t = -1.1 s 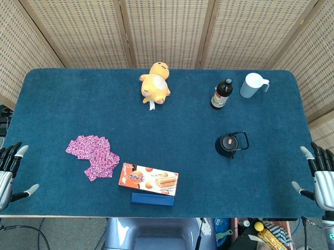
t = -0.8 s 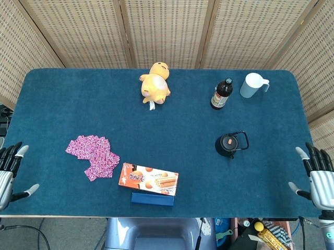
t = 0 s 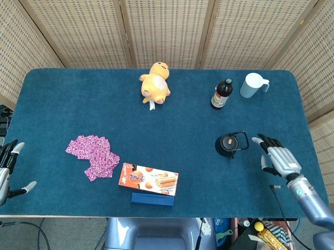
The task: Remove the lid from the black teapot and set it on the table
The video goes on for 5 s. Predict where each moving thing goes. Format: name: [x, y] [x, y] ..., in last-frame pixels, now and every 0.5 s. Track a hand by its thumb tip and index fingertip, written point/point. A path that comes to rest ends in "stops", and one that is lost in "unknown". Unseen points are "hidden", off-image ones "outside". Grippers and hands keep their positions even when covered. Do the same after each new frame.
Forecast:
black teapot: [230, 145] [230, 145] [229, 145] [222, 149] [213, 157] [211, 160] stops
black teapot lid with brown knob: [230, 142] [230, 142] [229, 143] [223, 147] [214, 156] [211, 160] stops
right robot hand: [263, 156]/[252, 139] [256, 135]/[248, 122] [241, 136]/[233, 125] [227, 140]/[219, 129] [211, 145]/[201, 133] [205, 149]/[198, 136] [206, 155]/[204, 144] [207, 158]/[206, 151] [208, 162]/[208, 155] [209, 162]/[210, 156] [211, 162]/[211, 156]

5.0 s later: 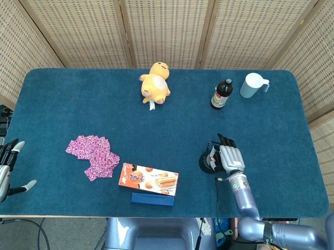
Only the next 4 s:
black teapot lid with brown knob: [212, 159] [215, 160] [216, 160] [217, 160] [212, 159] [196, 155] stops
right robot hand: [211, 162]/[211, 156] [214, 162]/[214, 157] [215, 162]/[214, 157] [215, 161]/[213, 157] [210, 160]/[208, 156] [193, 156]/[191, 153] [192, 157]/[191, 152] [195, 160]/[191, 137] [226, 162]/[224, 129]

